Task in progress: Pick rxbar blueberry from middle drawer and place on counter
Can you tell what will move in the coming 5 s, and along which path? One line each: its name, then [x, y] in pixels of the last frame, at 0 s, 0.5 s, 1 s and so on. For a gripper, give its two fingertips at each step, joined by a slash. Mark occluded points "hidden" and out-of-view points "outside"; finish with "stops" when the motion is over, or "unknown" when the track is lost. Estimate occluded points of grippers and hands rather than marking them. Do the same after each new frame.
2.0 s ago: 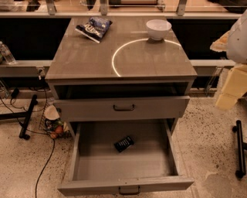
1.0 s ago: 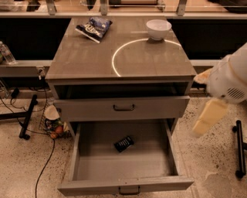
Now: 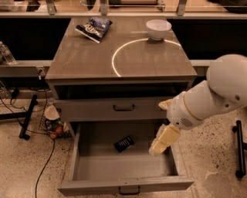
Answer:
robot gripper with yellow fingers: [151, 153]/[159, 105] [140, 159]/[154, 117] [130, 162]/[149, 130] [121, 160]/[144, 133] [116, 167]/[140, 140] [112, 165]/[138, 141] [110, 157]/[137, 137] [109, 149]/[138, 133] [108, 147]/[137, 133] [112, 147]/[136, 137] [114, 146]/[135, 137]

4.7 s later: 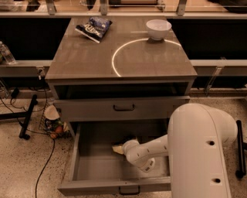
dark blue rxbar blueberry bar: [125, 143] [126, 142] [128, 141] [134, 137] [138, 140] hidden hidden [160, 138] [169, 132] [181, 126] [195, 117]
robot gripper with yellow fingers: [113, 147]/[136, 138] [115, 145]/[135, 137] [118, 143]/[133, 135] [124, 138]/[139, 130] [129, 143]/[142, 133] [137, 151]/[148, 140] [147, 150]/[157, 139] [151, 142]/[162, 131] [160, 134]/[171, 123] [172, 129]/[184, 116] [184, 120]/[198, 106]

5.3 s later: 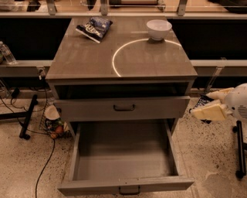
dark blue rxbar blueberry bar: [203, 109] [200, 99] [181, 80] [155, 62] [130, 54] [129, 52] [123, 49] [120, 49] [117, 48] stops
robot gripper with yellow fingers: [191, 112]/[206, 95] [188, 103]/[204, 85] [169, 85]/[185, 66] [144, 67]/[158, 47] [120, 59]/[132, 40] [119, 57]/[131, 38] [113, 53]/[126, 36] [110, 52]/[122, 38] [107, 51]/[118, 39] [108, 49]/[120, 36] [105, 51]/[126, 29]

